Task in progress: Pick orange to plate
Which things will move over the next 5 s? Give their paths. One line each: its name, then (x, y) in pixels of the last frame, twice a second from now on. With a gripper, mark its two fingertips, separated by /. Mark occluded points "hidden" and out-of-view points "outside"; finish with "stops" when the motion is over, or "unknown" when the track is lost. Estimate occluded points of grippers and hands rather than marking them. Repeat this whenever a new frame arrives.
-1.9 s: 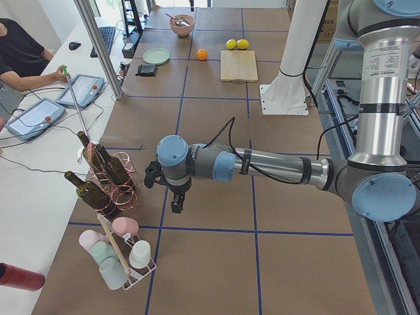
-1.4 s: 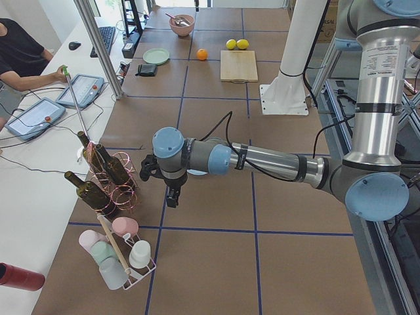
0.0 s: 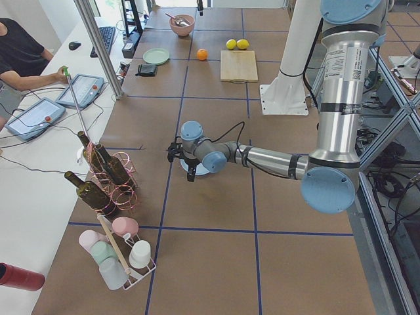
light blue plate: (198, 159) (198, 153) (198, 147) (199, 127) (203, 102) (208, 96) stops
left gripper: (190, 181)/(192, 177) (191, 174)/(193, 169) (192, 166)/(194, 162) (193, 143)/(195, 140) (197, 116)/(199, 113) (204, 107)/(205, 104) stops
right gripper: (201, 16)/(201, 13) (202, 15)/(202, 13) (202, 15)/(202, 13) (203, 14)/(203, 12) (204, 14)/(204, 11) (204, 15)/(204, 12) (204, 23)/(204, 20) (204, 33)/(204, 29) (204, 43)/(204, 39) (204, 53)/(204, 49) (204, 56)/(204, 52)

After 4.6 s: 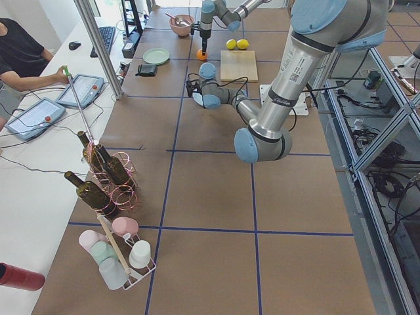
orange: (202, 54) (202, 54) (202, 54) (202, 54) hidden hidden hidden hidden hidden (207, 93) (207, 93)
left gripper: (207, 107)/(207, 104) (207, 107)/(208, 104) (207, 107)/(208, 103) (208, 107)/(208, 103) (209, 106)/(210, 102) (209, 107)/(210, 103) (206, 114)/(207, 110) (204, 122)/(205, 118) (193, 151)/(194, 146) (179, 185)/(181, 180) (177, 208)/(180, 203)
right gripper: (204, 56)/(204, 52) (204, 56)/(204, 52) (203, 56)/(203, 52) (203, 58)/(203, 54) (207, 71)/(207, 67) (209, 84)/(209, 80) (207, 83)/(208, 80) (204, 72)/(205, 68) (198, 46)/(199, 43) (192, 16)/(193, 13) outside

